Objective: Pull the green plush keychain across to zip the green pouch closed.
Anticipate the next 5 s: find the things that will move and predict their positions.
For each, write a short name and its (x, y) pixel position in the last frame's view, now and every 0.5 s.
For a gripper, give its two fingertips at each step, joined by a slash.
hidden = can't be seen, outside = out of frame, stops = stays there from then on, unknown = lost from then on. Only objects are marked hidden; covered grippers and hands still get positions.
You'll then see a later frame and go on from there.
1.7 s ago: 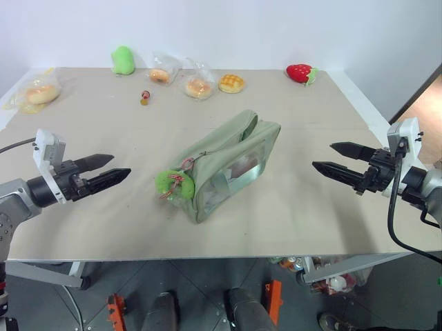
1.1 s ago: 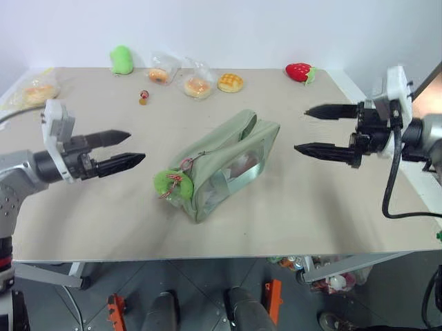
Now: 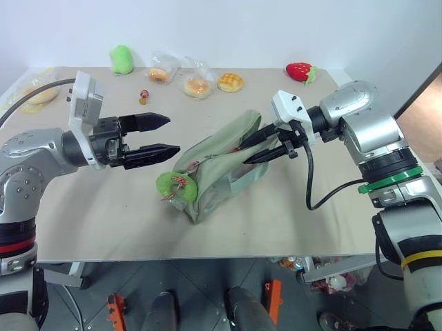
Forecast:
green zippered pouch: (224, 164) (234, 155) (249, 146) (247, 150) (245, 153) (242, 154) stops
green plush ring keychain: (177, 186) (181, 160) (186, 130) (183, 133) (181, 135) (180, 136) (180, 135) (178, 135) (177, 132) (177, 126) (176, 120)
left gripper: (171, 120)/(181, 148) (167, 116)/(179, 143) (162, 110)/(174, 136) (155, 115)/(166, 139) (149, 120)/(160, 142) (146, 123)/(157, 142) (149, 127)/(160, 144) (153, 125)/(165, 134) (158, 122)/(169, 126) (164, 122)/(172, 125) (170, 121)/(175, 124)
right gripper: (238, 148)/(243, 163) (249, 136)/(248, 149) (257, 120)/(251, 132) (248, 124)/(244, 142) (253, 129)/(249, 150) (307, 135)/(300, 154) (304, 140)/(297, 152) (301, 143)/(293, 150) stops

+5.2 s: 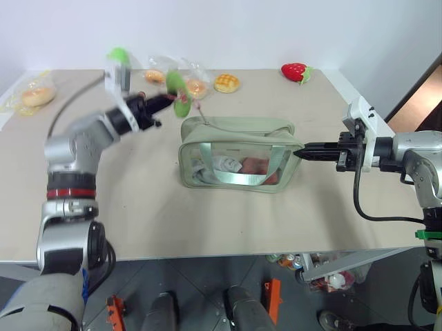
green zippered pouch: (239, 154) (239, 155) (238, 154) (237, 153) (237, 155) (241, 160) (250, 172) stops
green plush ring keychain: (179, 94) (221, 113) (231, 119) (230, 119) (233, 122) (239, 128) (248, 136) (249, 135) (249, 137) (249, 137) (257, 132)
left gripper: (172, 96)/(175, 99) (219, 103)/(219, 111) (211, 66)/(224, 87) (180, 130)/(187, 148) (185, 140)/(190, 150) (188, 145)/(193, 151) (191, 147)/(196, 153) stops
right gripper: (300, 146)/(293, 153) (300, 148)/(292, 155) (299, 147)/(291, 153) (298, 145)/(290, 152) (298, 146)/(291, 153) (302, 129)/(295, 139) (312, 85)/(307, 105) (273, 106)/(270, 125) (255, 122)/(251, 140) (256, 126)/(249, 137) (265, 121)/(258, 128)

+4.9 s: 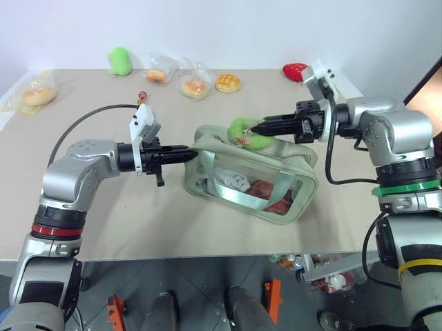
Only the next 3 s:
green zippered pouch: (251, 173) (251, 172) (251, 171) (250, 167) (248, 166) (241, 167) (240, 166)
green plush ring keychain: (250, 134) (286, 122) (323, 111) (324, 138) (317, 175) (304, 188) (298, 190)
right gripper: (258, 123)/(251, 130) (292, 112)/(287, 120) (327, 101)/(323, 110) (327, 130)/(323, 137) (317, 169)/(314, 174) (303, 181)/(300, 186) (309, 160)/(305, 168)

